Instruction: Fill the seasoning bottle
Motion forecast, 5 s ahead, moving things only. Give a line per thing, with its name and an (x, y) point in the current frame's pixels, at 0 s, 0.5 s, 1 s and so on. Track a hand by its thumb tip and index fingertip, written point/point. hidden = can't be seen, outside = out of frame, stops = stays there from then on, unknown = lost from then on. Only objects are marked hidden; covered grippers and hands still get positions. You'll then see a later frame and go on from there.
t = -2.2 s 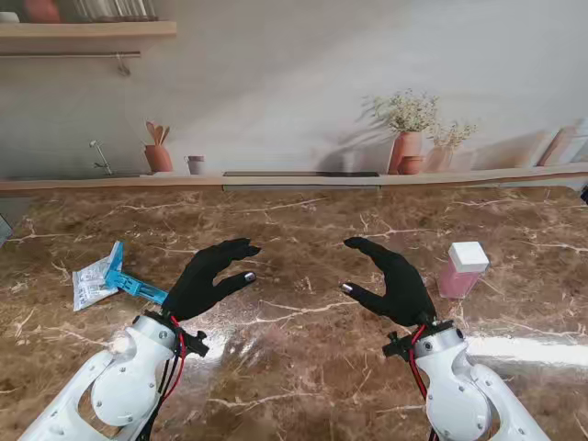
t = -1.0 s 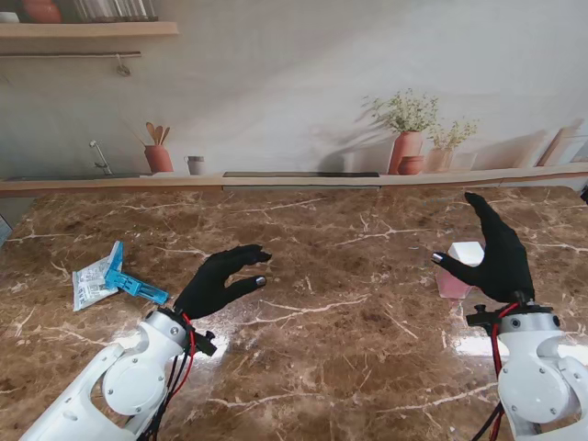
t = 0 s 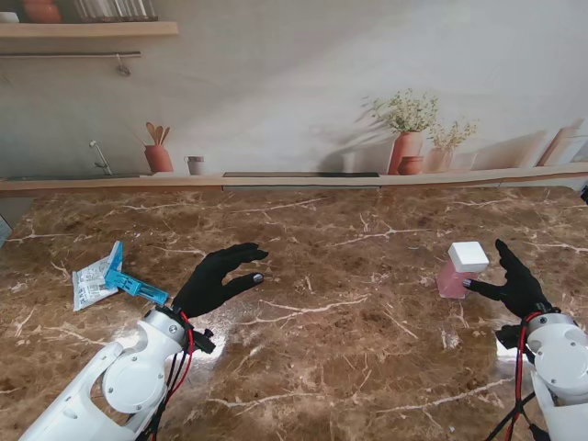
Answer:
glass bottle of pink seasoning: (458, 275) (458, 275) (458, 275) (452, 274) (439, 272) (412, 274) (383, 275) (352, 285) (319, 298) stops
white square bottle cap: (469, 256) (469, 256) (469, 256) (461, 255) (447, 253) (411, 252) (372, 251) (337, 261) (300, 274) stops
left hand: (262, 277)/(268, 254) (264, 277)/(270, 254) (266, 277)/(272, 254) (267, 278)/(272, 255) (266, 279)/(271, 257) (269, 277)/(276, 254) (273, 275)/(282, 251) (277, 280)/(303, 250) (280, 287)/(329, 250) (287, 281)/(314, 259) (302, 273)/(305, 256)
right hand: (464, 282)/(497, 240) (458, 283)/(488, 247) (452, 284)/(480, 254) (441, 282)/(469, 257) (425, 278)/(457, 257) (396, 283)/(422, 254) (366, 288)/(386, 250) (335, 300)/(350, 255) (302, 314)/(313, 263) (299, 314)/(313, 261) (297, 316)/(311, 260)

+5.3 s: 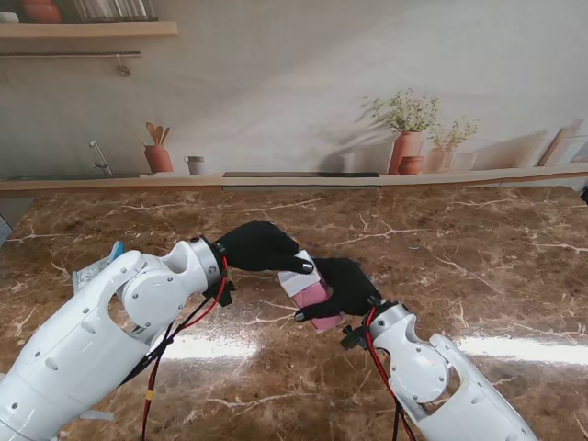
white square bottle cap: (299, 273) (299, 272) (297, 269) (292, 267) (295, 266) (290, 267) stops
left hand: (311, 268)/(300, 254) (288, 275)/(315, 255) (277, 278)/(318, 255) (299, 258)/(314, 237) (264, 255)/(317, 230) (271, 269)/(314, 254) (294, 266)/(303, 249) (256, 247)/(311, 223) (267, 262)/(308, 232) (279, 278)/(304, 241) (290, 287)/(299, 245)

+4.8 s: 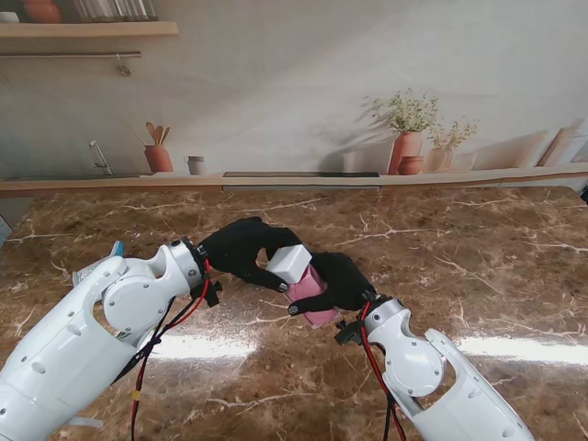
glass bottle of pink seasoning: (308, 293) (310, 291) (309, 289) (307, 288) (307, 286) (308, 285) (307, 287) (307, 286) (316, 284) stops
white square bottle cap: (289, 265) (289, 263) (288, 263) (285, 258) (282, 254) (281, 252) (283, 253) (275, 247) (258, 260) (239, 288) (223, 317)
left hand: (287, 288)/(302, 247) (296, 285)/(293, 243) (300, 277)/(286, 243) (299, 268)/(281, 240) (296, 261)/(277, 237) (292, 265)/(275, 235) (290, 274)/(278, 236) (283, 267)/(270, 229) (266, 279)/(253, 242) (248, 305)/(237, 270) (231, 335)/(223, 298)
right hand: (289, 311)/(306, 255) (290, 309)/(305, 255) (289, 308)/(303, 254) (288, 306)/(303, 253) (287, 304)/(303, 253) (288, 302)/(305, 253) (286, 303)/(304, 254) (288, 303)/(306, 255) (297, 298)/(317, 252) stops

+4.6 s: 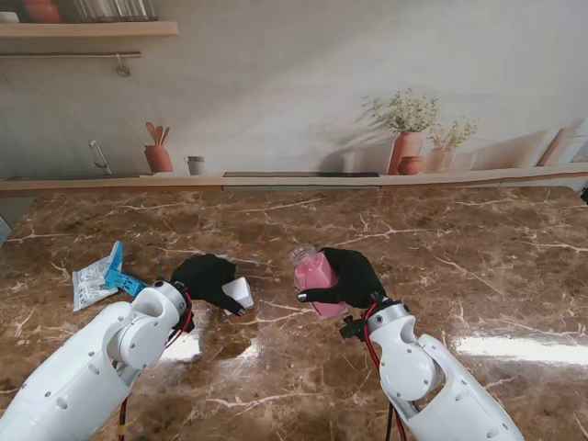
white square bottle cap: (235, 296) (219, 324) (212, 330) (210, 332) stops
left hand: (243, 312)/(233, 277) (227, 343)/(220, 305) (218, 349)/(214, 310) (210, 349)/(213, 312) (223, 333)/(222, 295) (234, 318)/(230, 277) (246, 298)/(242, 259) (251, 291)/(246, 253) (251, 290)/(245, 253) (249, 291)/(244, 253) (238, 289)/(233, 251)
right hand: (299, 297)/(319, 251) (297, 297)/(317, 250) (296, 298)/(315, 251) (296, 298)/(315, 251) (298, 294)/(318, 248) (300, 290)/(322, 244) (301, 286)/(322, 244) (300, 285)/(317, 244) (299, 286)/(309, 244) (300, 286)/(305, 240) (310, 277)/(318, 225)

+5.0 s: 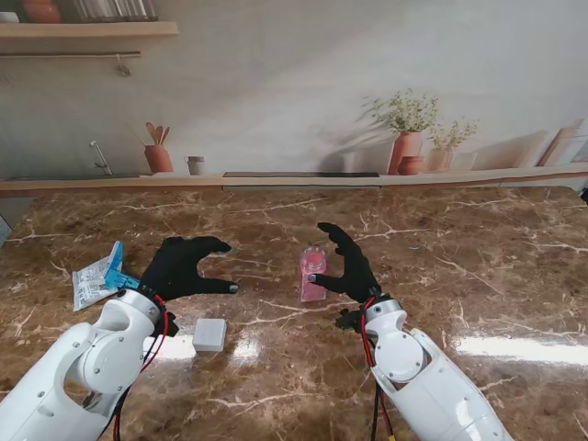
blue plastic clip: (136, 287) (136, 287) (136, 287) (136, 287) (137, 285) (138, 281) (137, 279) (137, 278) (137, 271) (137, 261) (138, 261)
left hand: (238, 289)/(233, 251) (180, 277)/(170, 246) (133, 269)/(116, 241) (125, 275)/(99, 248) (123, 282)/(92, 257) (121, 282)/(90, 263) (112, 278)/(87, 273) (112, 276)/(81, 258) (116, 274)/(75, 256) (119, 278)/(78, 260) (116, 281)/(80, 257)

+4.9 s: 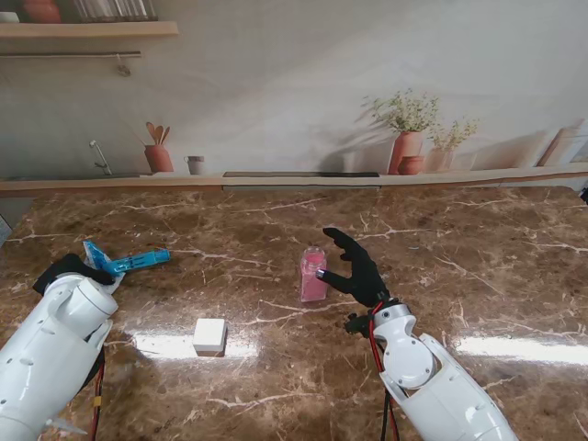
white and blue seasoning bag: (99, 274) (103, 275) (101, 275) (121, 257) (146, 235) (177, 226) (218, 233) (259, 240) (282, 243) (287, 246) (292, 248)
blue plastic clip: (137, 262) (140, 259) (134, 253) (155, 233) (183, 210) (217, 203) (259, 217) (302, 231) (327, 236) (330, 233) (335, 230)
left hand: (114, 280)/(78, 256) (120, 282)/(86, 261) (116, 276)/(85, 259) (135, 257)/(104, 239) (161, 235)/(127, 214) (192, 226)/(158, 202) (233, 235)/(202, 208) (274, 245)/(246, 213) (297, 248)/(270, 215) (299, 250)/(270, 217) (300, 254)/(269, 221)
right hand: (316, 273)/(322, 230) (317, 273)/(322, 230) (317, 272)/(322, 230) (325, 265)/(329, 218) (334, 257)/(338, 204) (341, 255)/(341, 200) (342, 263)/(337, 209) (344, 271)/(334, 219) (345, 268)/(333, 220) (349, 261)/(340, 215) (352, 257)/(345, 210)

